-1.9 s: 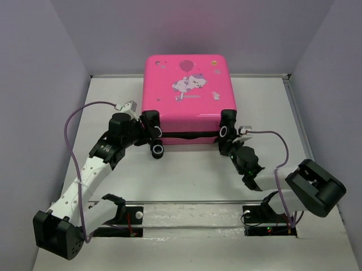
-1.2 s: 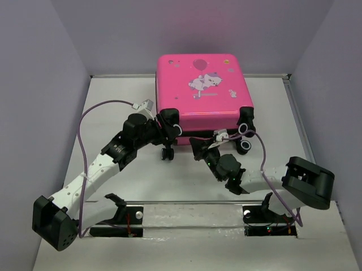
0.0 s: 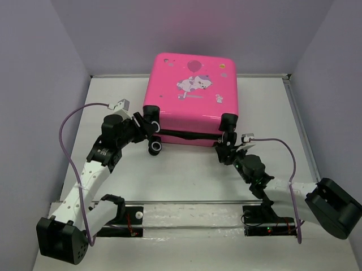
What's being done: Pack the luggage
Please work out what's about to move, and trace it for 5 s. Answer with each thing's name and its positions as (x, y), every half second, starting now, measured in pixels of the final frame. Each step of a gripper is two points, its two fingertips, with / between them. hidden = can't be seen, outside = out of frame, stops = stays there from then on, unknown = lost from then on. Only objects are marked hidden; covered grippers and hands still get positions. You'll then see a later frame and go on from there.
pink suitcase: (191, 100) (192, 101) (189, 101) (184, 102) stops
robot's left gripper: (149, 129)/(157, 126) (150, 131)/(158, 128) (151, 132)/(158, 130) (151, 137)/(158, 134) (153, 137)/(159, 134) (163, 138)/(170, 135) (160, 138)/(167, 134) (160, 138)/(167, 134) (159, 140)/(166, 136) (159, 142)/(165, 138) (167, 140)/(173, 136)
robot's right gripper: (217, 146)/(224, 145) (216, 141)/(222, 139) (219, 140)/(226, 139) (220, 132)/(222, 132) (215, 133)/(216, 133) (189, 156)/(189, 156) (226, 136)/(230, 135) (221, 137)/(227, 135) (222, 131)/(227, 130) (222, 132)/(222, 132) (187, 156)/(187, 156)

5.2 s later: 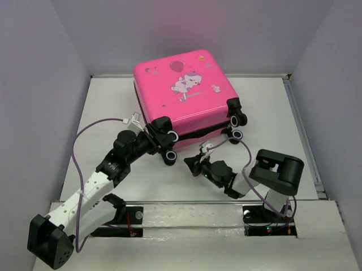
robot's left gripper: (168, 140)/(175, 136) (162, 141)/(169, 137) (162, 141)/(169, 137) (160, 143)/(167, 139) (159, 143)/(166, 139) (158, 143)/(165, 139) (162, 143)/(169, 139) (169, 141)/(176, 137) stops
robot's right gripper: (185, 157)/(185, 157) (230, 131)/(232, 131) (221, 131)/(226, 130) (222, 130)/(227, 129) (220, 130)/(223, 129) (222, 129)/(222, 129) (192, 143)/(192, 143) (153, 155)/(153, 155) (157, 172)/(166, 162) (167, 150)/(180, 142) (160, 147)/(171, 140)

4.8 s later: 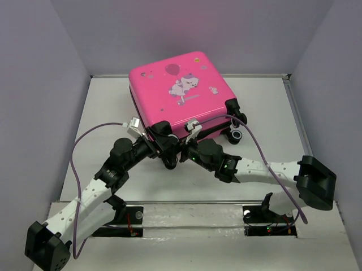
robot's left gripper: (169, 143)/(177, 138) (167, 142)/(174, 136) (153, 142)/(160, 138) (154, 158)/(160, 156) (157, 151)/(166, 150) (159, 145)/(164, 144) (162, 143)/(162, 143) (159, 145)/(165, 144) (162, 144)/(172, 144) (165, 145)/(169, 144) (160, 143)/(168, 142)
robot's right gripper: (162, 148)/(175, 139) (160, 143)/(169, 137) (162, 141)/(172, 137) (164, 142)/(173, 137) stops

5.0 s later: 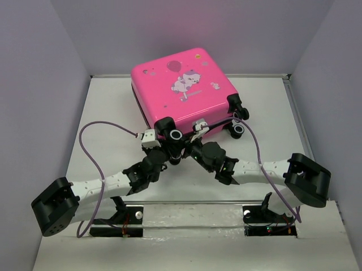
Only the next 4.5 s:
robot's left gripper: (160, 143)/(168, 142) (164, 142)/(164, 142) (141, 131)/(141, 131) (156, 150)/(163, 151) (163, 155)/(172, 156) (164, 150)/(167, 150) (163, 149)/(163, 149) (153, 141)/(153, 141) (107, 113)/(120, 105) (123, 116)/(140, 115)
robot's right gripper: (166, 142)/(175, 137) (167, 141)/(177, 136) (176, 148)/(185, 142) (175, 148)/(185, 142) (172, 148)/(182, 142) (172, 148)/(181, 142) (176, 148)/(186, 142) (179, 153)/(188, 146) (158, 164)/(158, 164) (170, 161)/(186, 145)

